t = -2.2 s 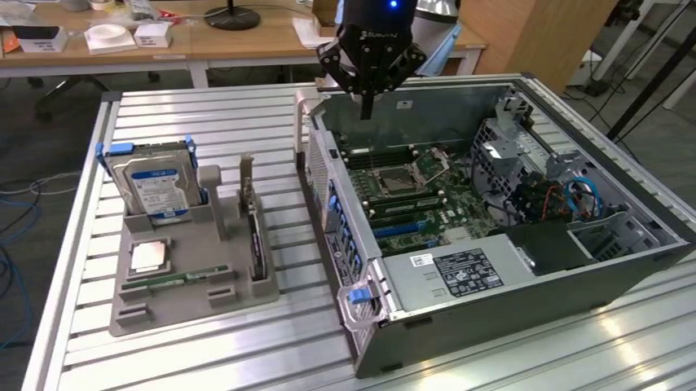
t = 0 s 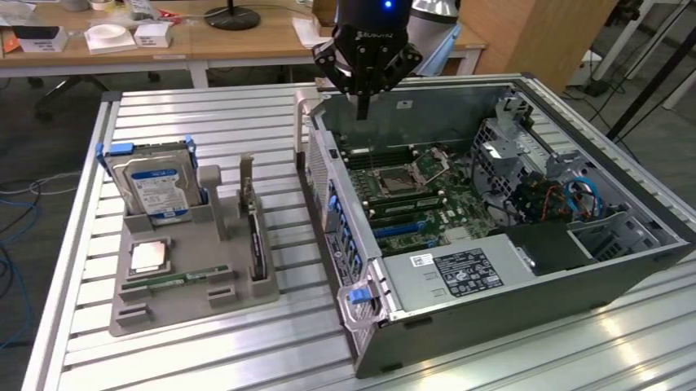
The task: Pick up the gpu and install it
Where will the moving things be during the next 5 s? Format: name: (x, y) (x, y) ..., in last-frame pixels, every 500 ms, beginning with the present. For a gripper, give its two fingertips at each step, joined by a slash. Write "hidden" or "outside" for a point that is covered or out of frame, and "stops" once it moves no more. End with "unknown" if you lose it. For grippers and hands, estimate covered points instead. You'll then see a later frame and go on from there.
gripper: (359, 117)/(358, 117) (358, 117)/(358, 117) (356, 117)/(356, 117) (355, 118)/(355, 118) (353, 118)/(353, 118) (351, 118)/(351, 118) (350, 118)/(350, 118) (349, 118)/(348, 118) stops

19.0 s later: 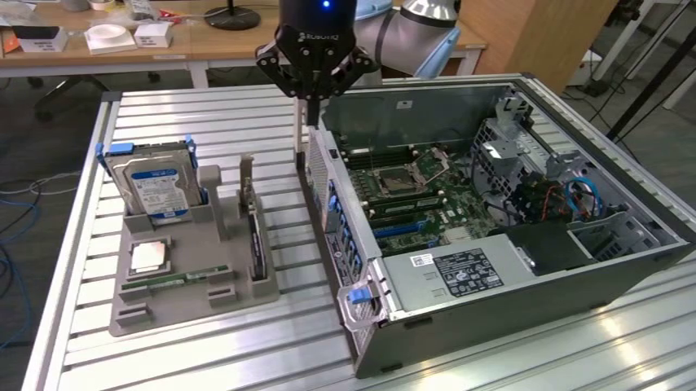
gripper: (311, 123)/(311, 123) (310, 123)/(309, 123) (308, 123)/(307, 123) (306, 124)/(305, 124) (303, 124)/(303, 124) (303, 124)/(303, 124) (302, 124)/(302, 124) (297, 125)/(296, 125) (294, 125)/(293, 125) (293, 125)/(293, 125) (288, 126)/(287, 126)

